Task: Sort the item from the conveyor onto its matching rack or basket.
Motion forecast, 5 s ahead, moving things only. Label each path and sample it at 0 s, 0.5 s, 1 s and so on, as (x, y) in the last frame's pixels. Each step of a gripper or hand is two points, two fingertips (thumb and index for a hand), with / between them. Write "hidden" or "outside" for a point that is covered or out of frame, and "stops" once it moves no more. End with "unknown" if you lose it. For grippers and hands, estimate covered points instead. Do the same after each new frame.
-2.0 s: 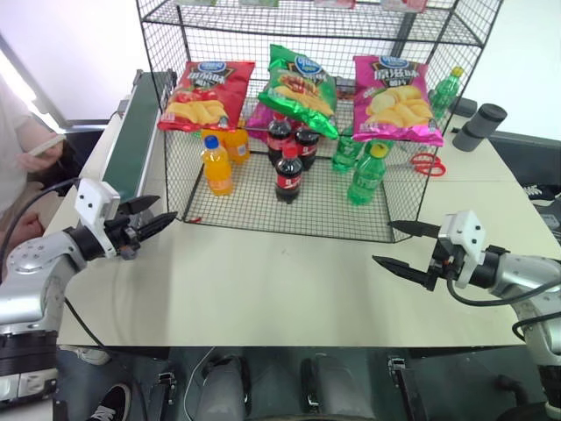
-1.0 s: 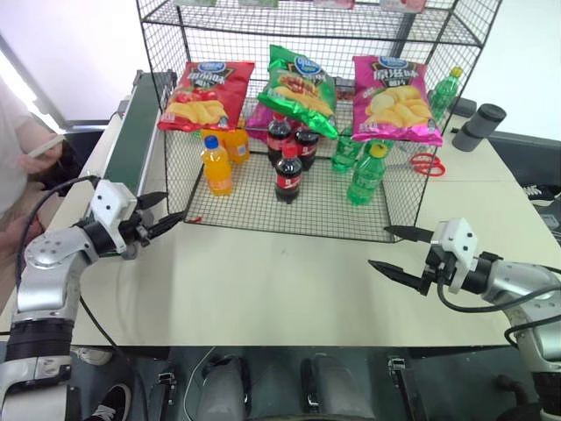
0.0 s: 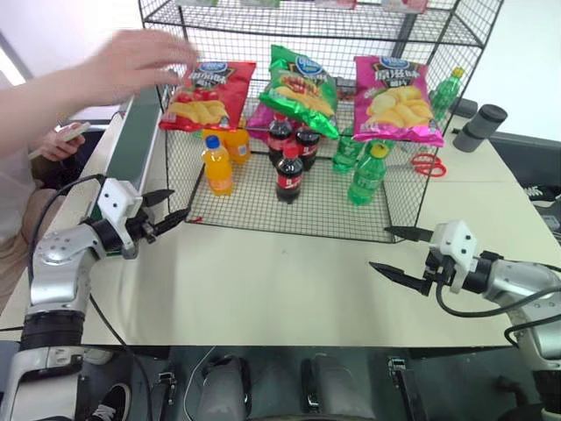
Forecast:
green chip bag: (301, 89) (308, 93) (192, 80) (54, 65) (96, 73) (127, 83) (146, 90) (146, 92) (137, 107) (132, 119) (128, 132)
left gripper: (174, 190)/(191, 209) (177, 196)/(194, 213) (184, 194)/(200, 212) (188, 197)/(203, 216) (186, 201)/(202, 219) (184, 207)/(200, 223) (178, 205)/(196, 220) (173, 202)/(190, 218) (158, 209)/(176, 227) (110, 219)/(133, 239) (70, 234)/(94, 257)
right gripper: (383, 229)/(368, 262) (383, 225)/(370, 260) (384, 219)/(369, 252) (381, 216)/(366, 249) (376, 211)/(361, 244) (371, 205)/(355, 238) (365, 202)/(350, 235) (357, 206)/(344, 239) (329, 212)/(317, 246) (285, 217)/(278, 255) (267, 219)/(261, 259)
hand on the right: (180, 80)/(198, 56) (273, 74)/(300, 66) (155, 46)/(171, 48) (18, 12)/(29, 20) (85, 42)/(100, 37) (134, 71)/(146, 72) (156, 87)/(168, 92) (131, 76)/(145, 87) outside (55, 195)/(60, 208) (55, 194)/(59, 207)
hand on the left: (77, 125)/(84, 139) (77, 140)/(85, 154) (73, 142)/(82, 153) (70, 140)/(81, 149) outside outside (63, 152)/(70, 161) (74, 139)/(83, 147) (67, 132)/(71, 147) stops

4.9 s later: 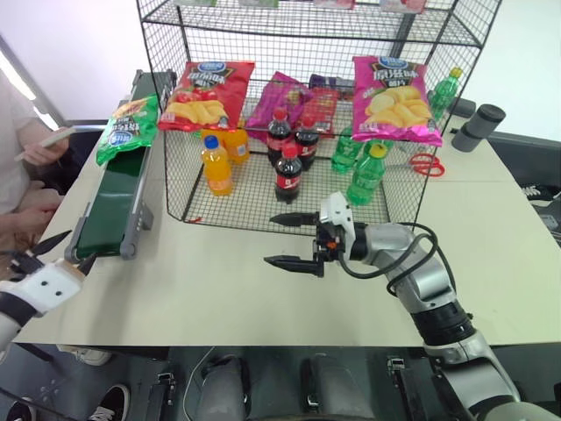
green chip bag: (129, 129) (124, 143) (118, 159) (112, 176) (105, 193) (98, 210) (96, 217) (130, 228) (202, 239) (242, 241) (256, 240)
left gripper: (72, 230)/(96, 253) (61, 251)/(83, 272) (57, 249)/(80, 270) (66, 234)/(87, 257) (70, 227)/(90, 251) (71, 223)/(91, 247) (88, 231)/(92, 242) (111, 237)/(114, 246) (186, 236)/(185, 241) (224, 230)/(220, 235) (234, 225)/(230, 230)
right gripper: (269, 219)/(263, 259) (259, 220)/(254, 261) (257, 219)/(250, 259) (254, 227)/(248, 267) (253, 225)/(247, 266) (255, 223)/(248, 263) (262, 220)/(254, 261) (276, 221)/(271, 260) (307, 237)/(316, 269) (313, 243)/(326, 273) (308, 249)/(311, 286)
hand on the right: (55, 195)/(60, 207) (54, 193)/(59, 206) (55, 193)/(60, 206) (55, 193)/(60, 206) (55, 193)/(59, 206) (55, 193)/(59, 206) (55, 193)/(59, 206) (54, 194)/(58, 207) (54, 193)/(59, 206) (51, 166)/(62, 174) (48, 148)/(64, 153)

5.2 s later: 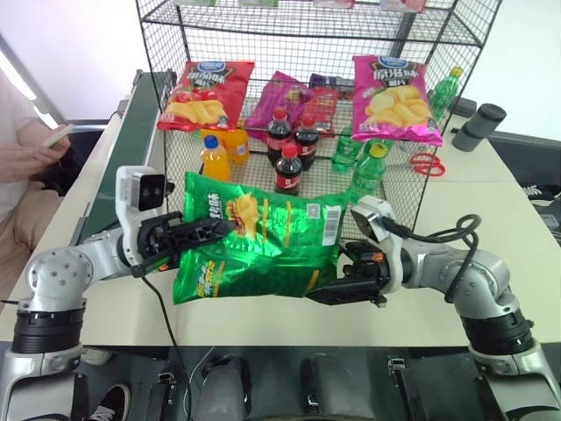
green chip bag: (259, 240) (264, 240) (270, 239) (309, 114) (311, 86) (315, 82) (308, 79) (289, 84) (285, 83) (275, 96) (272, 96)
left gripper: (238, 224)/(233, 229) (238, 221)/(234, 226) (234, 224)/(224, 220) (197, 191)/(209, 210) (206, 181)/(231, 206) (198, 177)/(228, 202) (204, 181)/(236, 207) (213, 194)/(242, 218) (216, 192)/(245, 218) stops
right gripper: (307, 252)/(305, 295) (303, 259)/(298, 283) (301, 265)/(297, 273) (337, 155)/(332, 163) (345, 100)/(349, 89) (340, 100)/(347, 91) (333, 93)/(343, 82) (309, 91)/(328, 73) (300, 97)/(322, 79) (290, 119)/(309, 100) (298, 116)/(313, 99)
hand on the right: (48, 148)/(64, 153) (46, 148)/(60, 154) (42, 149)/(56, 156) (42, 184)/(54, 197) (51, 197)/(58, 203) (54, 193)/(62, 200) (51, 195)/(59, 202) (45, 198)/(52, 205) stops
hand on the left: (64, 127)/(69, 142) (62, 128)/(67, 143) (60, 129)/(67, 143) (61, 128)/(67, 143) (53, 132)/(60, 146) (58, 129)/(65, 143) (55, 131)/(62, 145) (48, 135)/(55, 148) stops

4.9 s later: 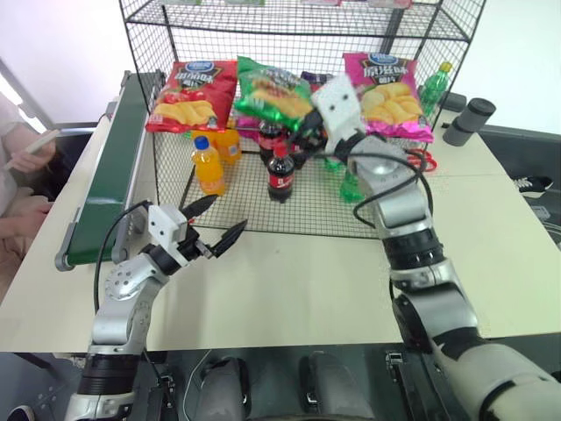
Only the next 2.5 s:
green chip bag: (273, 93) (264, 111) (267, 105) (271, 96) (268, 95) (268, 92)
left gripper: (218, 195)/(248, 219) (220, 195)/(249, 220) (233, 181)/(263, 208) (249, 164)/(280, 193) (264, 136)/(296, 168) (267, 123)/(300, 153)
right gripper: (299, 112)/(314, 95) (296, 132)/(309, 114) (297, 127)/(308, 111) (299, 119)/(308, 106) stops

